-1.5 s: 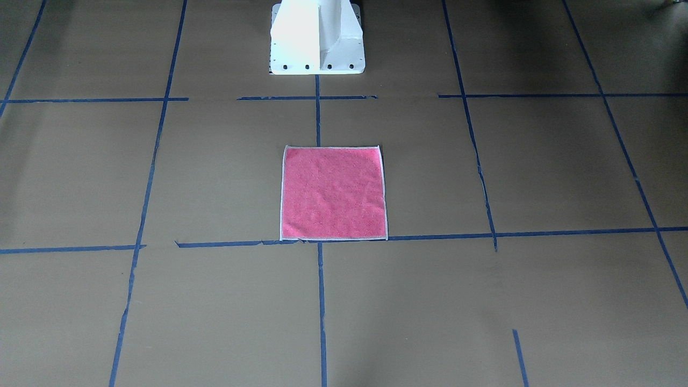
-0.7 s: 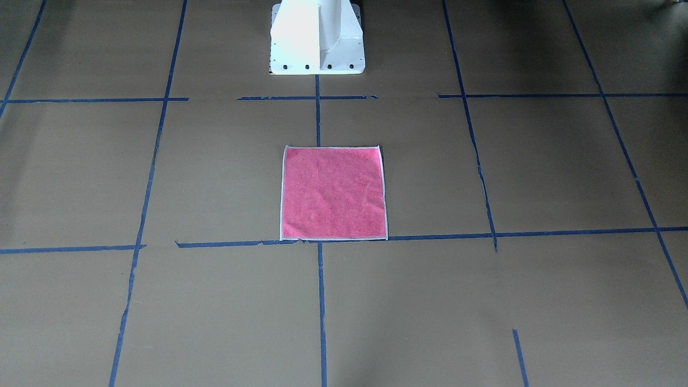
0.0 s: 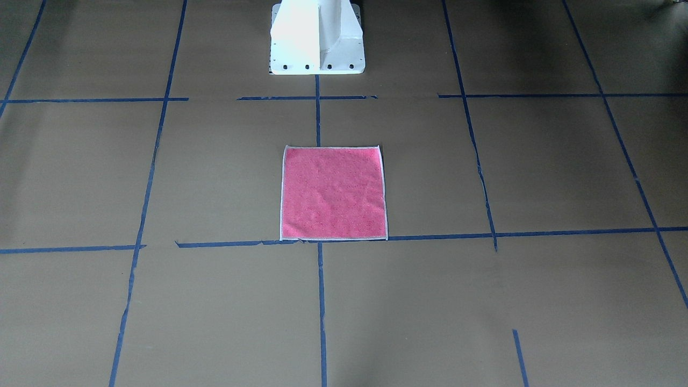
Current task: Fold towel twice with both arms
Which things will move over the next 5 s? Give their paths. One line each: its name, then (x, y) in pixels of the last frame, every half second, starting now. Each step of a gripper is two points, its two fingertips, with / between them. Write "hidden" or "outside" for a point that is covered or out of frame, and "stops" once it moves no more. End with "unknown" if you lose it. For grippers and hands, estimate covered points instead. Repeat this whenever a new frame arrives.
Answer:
robot's left gripper: outside outside (593, 148)/(554, 150) (463, 134)/(428, 144) (407, 136)/(379, 147) (393, 152)/(373, 159) (386, 150)/(371, 156) (379, 151)/(376, 153) stops
robot's right gripper: outside outside outside (37, 188)/outside (135, 182)/(95, 182) (197, 174)/(158, 171) (206, 171)/(168, 168) (211, 169)/(173, 166) (229, 164)/(192, 161) (274, 158)/(239, 153) (294, 157)/(260, 153)

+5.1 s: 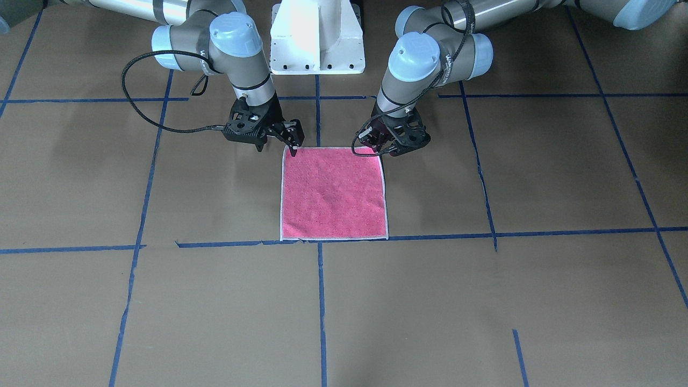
pink and grey towel: (333, 193) (333, 193) (333, 193) (333, 193) (333, 193) (333, 195) (333, 198) (333, 201) (334, 208) (334, 216) (334, 222)
robot's left gripper: (375, 150)/(375, 150) (375, 150)/(374, 150) (375, 150)/(375, 150) (375, 150)/(375, 150) (376, 150)/(375, 151) (375, 151)/(375, 151) (377, 157)/(377, 157) (374, 170)/(374, 170) (379, 194)/(379, 194) (379, 209)/(379, 209) (398, 240)/(393, 242)
robot's right gripper: (294, 156)/(262, 152) (297, 152)/(274, 149) (296, 152)/(276, 150) (291, 154)/(280, 153) (287, 154)/(284, 154) (288, 152)/(288, 152) (284, 160)/(284, 160) (280, 172)/(279, 172) (283, 197)/(283, 197) (289, 228)/(289, 228) (279, 250)/(276, 249)

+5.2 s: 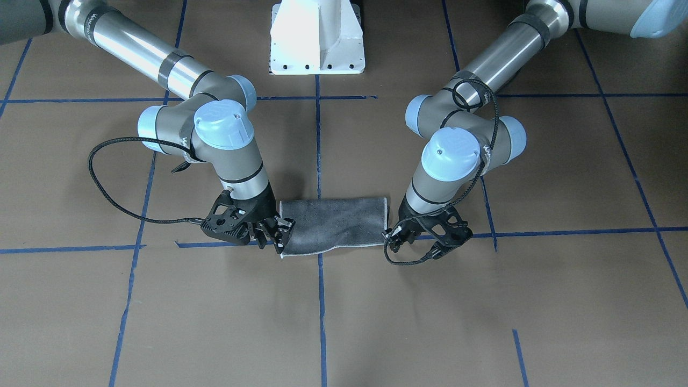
pink and grey towel: (333, 225) (333, 225) (333, 225) (333, 225) (333, 225) (333, 225) (332, 225) (327, 225) (321, 225) (315, 226) (305, 224)
robot's left gripper: (411, 243)/(395, 252) (410, 224)/(379, 240) (405, 196)/(381, 212) (379, 185)/(363, 194) (384, 190)/(369, 200) (390, 197)/(374, 207) (385, 198)/(375, 205) (376, 201)/(375, 201) (352, 200)/(352, 201) (304, 216)/(303, 217) (279, 212)/(279, 212)
robot's right gripper: (282, 254)/(263, 249) (291, 250)/(254, 243) (284, 238)/(247, 231) (256, 240)/(220, 231) (246, 241)/(210, 232) (238, 238)/(203, 229) (234, 238)/(198, 228) (230, 236)/(195, 227) (195, 221)/(160, 214) (139, 190)/(104, 186) (122, 183)/(87, 180)

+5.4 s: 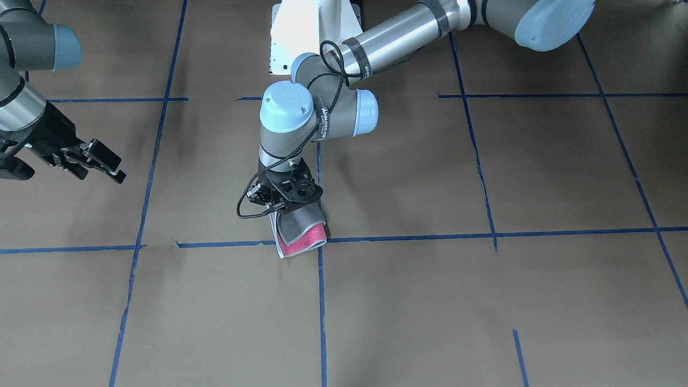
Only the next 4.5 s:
robot's left gripper: (274, 207)/(273, 208) (282, 202)/(255, 212) (333, 202)/(298, 218) (460, 174)/(423, 181) (604, 157)/(566, 160) outside outside stops
robot's right gripper: (121, 182)/(86, 179) (122, 182)/(86, 179) (104, 180)/(67, 180) (27, 173)/outside outside outside outside outside stops

